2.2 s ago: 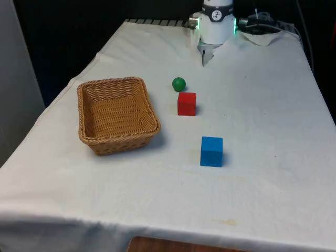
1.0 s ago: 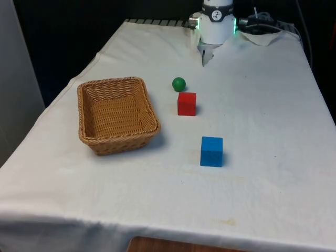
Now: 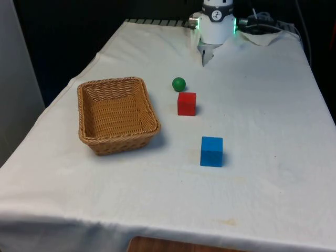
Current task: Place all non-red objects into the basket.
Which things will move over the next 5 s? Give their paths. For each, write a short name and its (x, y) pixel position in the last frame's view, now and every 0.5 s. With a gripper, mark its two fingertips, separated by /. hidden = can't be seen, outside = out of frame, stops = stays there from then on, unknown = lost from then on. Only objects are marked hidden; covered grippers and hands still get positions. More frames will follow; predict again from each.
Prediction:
black two-finger gripper: outside outside outside (202, 42)/(241, 41) (213, 56)/(253, 56) (213, 75)/(255, 76) (202, 95)/(245, 97) (191, 109)/(235, 109) (190, 121)/(233, 119) (198, 129)/(241, 126) (204, 138)/(247, 136)

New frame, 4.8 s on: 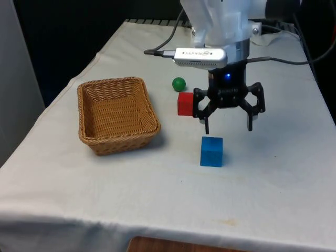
blue cube: (212, 152) (212, 152) (212, 152) (212, 152) (212, 152) (211, 148) (209, 140) (206, 130) (195, 118) (175, 107) (160, 99)
black two-finger gripper: (207, 133)/(250, 130) (198, 145)/(242, 144) (190, 149)/(232, 148) (190, 154)/(232, 153) (194, 158)/(229, 157) (198, 157)/(223, 156) (196, 149)/(222, 148) (193, 139)/(219, 138) (182, 127)/(208, 127) (162, 116)/(188, 116) (147, 107)/(173, 108)

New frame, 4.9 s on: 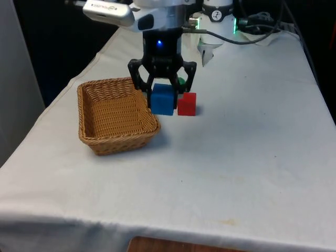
blue cube: (162, 99) (149, 98) (136, 97) (128, 103) (124, 112) (122, 119) (121, 123) stops
black two-finger gripper: (149, 108)/(175, 109) (137, 106)/(162, 108) (124, 105)/(148, 106) (117, 110)/(140, 112) (113, 119)/(136, 121) (108, 121)/(136, 123) (103, 113)/(138, 116) (99, 103)/(136, 106) (94, 89)/(131, 92) (92, 77)/(129, 81) (93, 67)/(130, 70)

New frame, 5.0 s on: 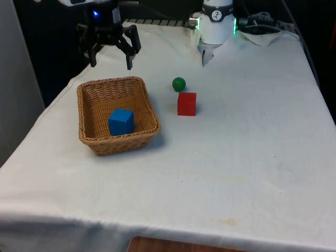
black two-finger gripper: (93, 66)/(130, 69) (100, 54)/(136, 56) (105, 42)/(141, 43) (108, 31)/(145, 29) (117, 23)/(153, 20) (132, 26)/(167, 25) (145, 32)/(180, 31) (155, 36)/(189, 34) (159, 42)/(192, 40) (161, 48)/(194, 46) (163, 54)/(196, 53)

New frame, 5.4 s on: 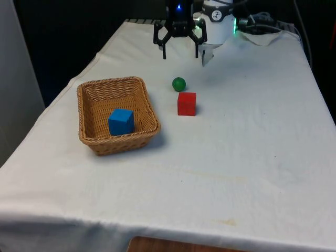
green ball: (179, 84) (179, 84) (179, 84) (179, 84) (180, 84) (182, 84) (183, 79) (186, 70) (185, 62) (178, 58) (162, 64)
black two-finger gripper: (165, 59)/(197, 58) (166, 66)/(198, 66) (168, 73)/(199, 73) (169, 80)/(199, 81) (170, 86)/(195, 87) (174, 89)/(190, 91) (175, 84)/(191, 85) (177, 77)/(195, 77) (176, 69)/(194, 69) (169, 66)/(188, 65) (152, 72)/(172, 72)

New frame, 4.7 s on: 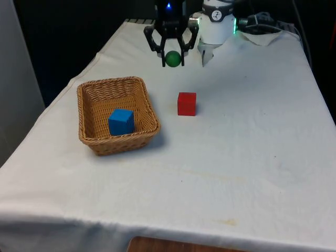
green ball: (173, 59) (154, 68) (139, 74) (133, 85) (127, 96) (132, 106) stops
black two-finger gripper: (164, 67)/(183, 66) (145, 76)/(164, 76) (130, 80)/(149, 80) (124, 91)/(143, 92) (118, 101)/(136, 103) (111, 101)/(140, 104) (108, 97)/(141, 100) (111, 83)/(146, 85) (124, 68)/(161, 69) (144, 56)/(181, 56) (156, 50)/(194, 49)

